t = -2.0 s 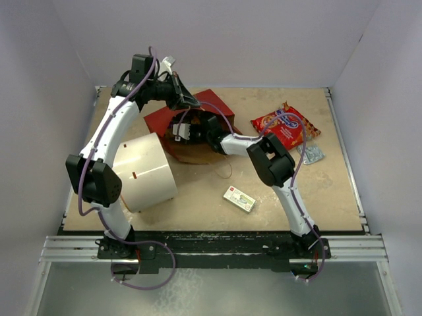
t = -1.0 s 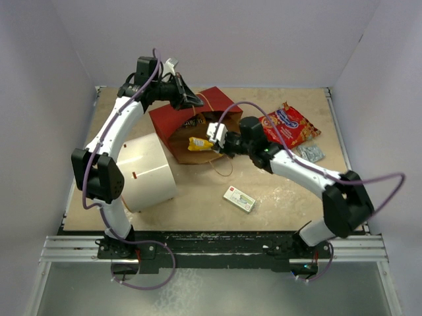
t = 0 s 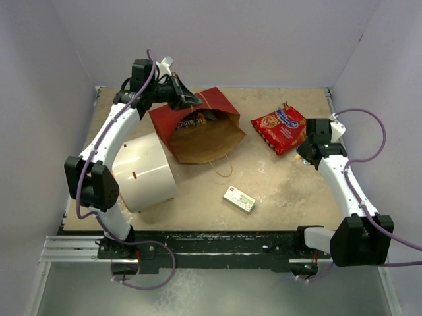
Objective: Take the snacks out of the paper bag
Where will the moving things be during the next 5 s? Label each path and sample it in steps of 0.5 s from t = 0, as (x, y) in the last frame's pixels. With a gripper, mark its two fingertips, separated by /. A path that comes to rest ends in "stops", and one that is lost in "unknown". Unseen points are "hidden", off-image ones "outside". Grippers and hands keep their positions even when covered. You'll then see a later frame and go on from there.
yellow snack packet: (302, 155) (298, 156) (293, 158) (292, 158) (292, 158) (292, 158) hidden (292, 158) (292, 158) (292, 158) hidden
robot's right gripper: (304, 153)/(305, 153) (299, 159)/(299, 160) (283, 151)/(292, 163) (282, 151)/(298, 159) (225, 130)/(240, 124) (198, 154)/(205, 135) (196, 147)/(200, 127) (189, 137)/(190, 118) (192, 132)/(193, 122) (191, 129)/(191, 119) (197, 131)/(197, 129)

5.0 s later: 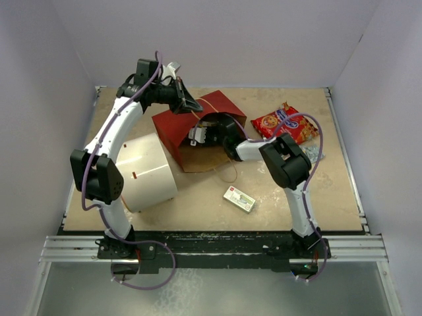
purple candy packet: hidden (208, 147) (223, 149) (289, 155) (299, 164) (296, 171) (295, 171) (294, 171) hidden hidden hidden
robot's left gripper: (203, 109)/(203, 109) (203, 105)/(203, 105) (204, 99)/(204, 99) (204, 96)/(204, 96) (204, 96)/(204, 96) (204, 96)/(204, 96) (204, 97)/(204, 97) (204, 98)/(204, 98) (202, 98)/(202, 98) (201, 103)/(201, 103) (201, 105)/(201, 105)
robot's right gripper: (199, 132)/(199, 130) (214, 142)/(215, 141) (224, 154)/(225, 153) (281, 164)/(282, 164) (307, 168)/(308, 169) (287, 169)/(293, 177) (279, 160)/(292, 169) (239, 149)/(254, 142) (206, 155)/(209, 136) (203, 154)/(202, 136) (206, 145)/(206, 134)

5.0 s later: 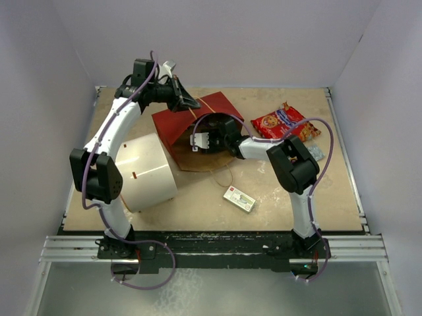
yellow M&M's packet: hidden hidden (200, 142) (223, 151) (302, 173) (305, 183) (299, 178) (299, 178) hidden hidden (299, 178)
robot's right gripper: (207, 144)/(207, 135) (206, 142)/(206, 139) (207, 145)/(207, 142) (243, 156)/(244, 155) (307, 170)/(309, 171) (301, 181)/(302, 182) (290, 160)/(305, 172) (257, 146)/(275, 147) (217, 161)/(224, 144) (198, 141)/(201, 124) (189, 131)/(191, 115)

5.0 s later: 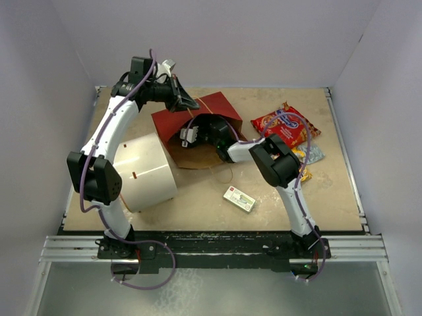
purple and brown M&M's packet: hidden hidden hidden hidden (202, 140) (249, 163) (275, 170) (290, 165) (293, 165) (289, 165) (289, 165)
robot's left gripper: (199, 106)/(199, 106) (199, 110)/(199, 110) (199, 111)/(199, 111) (200, 105)/(200, 105) (202, 100)/(202, 100) (203, 105)/(203, 105) (204, 104)/(204, 104) (205, 105)/(205, 105) (205, 104)/(205, 104) (208, 103)/(208, 103) (213, 106)/(213, 106)
robot's right gripper: (189, 132)/(192, 115) (188, 123)/(190, 113) (191, 121)/(191, 120) (193, 133)/(193, 132) (198, 139)/(198, 139) (240, 144)/(240, 144) (291, 154)/(291, 154) (298, 151)/(298, 151) (298, 156)/(298, 156) (296, 152)/(305, 157) (284, 133)/(296, 137)

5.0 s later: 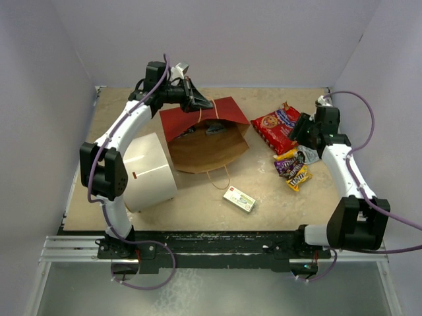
purple M&M's packet: (183, 131) (184, 131) hidden (183, 131) hidden hidden hidden hidden hidden hidden (221, 150)
robot's left gripper: (213, 105)/(213, 105) (213, 109)/(213, 109) (211, 113)/(211, 113) (210, 109)/(210, 109) (210, 111)/(210, 111) (210, 111)/(210, 111) (210, 112)/(210, 112) (209, 113)/(209, 113) (207, 111)/(207, 111) (207, 109)/(207, 109) (207, 108)/(207, 108)
robot's right gripper: (288, 136)/(300, 140) (243, 135)/(254, 128) (206, 161)/(208, 144) (193, 149)/(192, 134) (188, 141)/(187, 127) (188, 135)/(187, 122) (186, 131)/(185, 122) (185, 126)/(185, 125) (196, 127)/(196, 127) (213, 133)/(213, 133) (230, 143)/(230, 143)

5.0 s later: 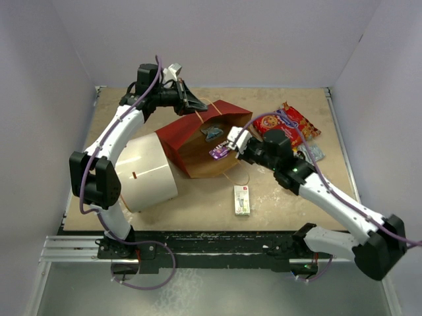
purple M&M's packet: (221, 150) (255, 133) (280, 163) (284, 174) (285, 174) (286, 169) (286, 168) (286, 168) hidden hidden (286, 168)
robot's right gripper: (234, 144)/(234, 144) (276, 137)/(276, 137) (300, 151)/(300, 151) (295, 173)/(295, 173) (299, 166)/(299, 166) (299, 166)/(303, 158) (286, 149)/(293, 139) (239, 144)/(244, 131) (218, 157)/(219, 140) (214, 149)/(216, 133) (215, 151)/(213, 135)

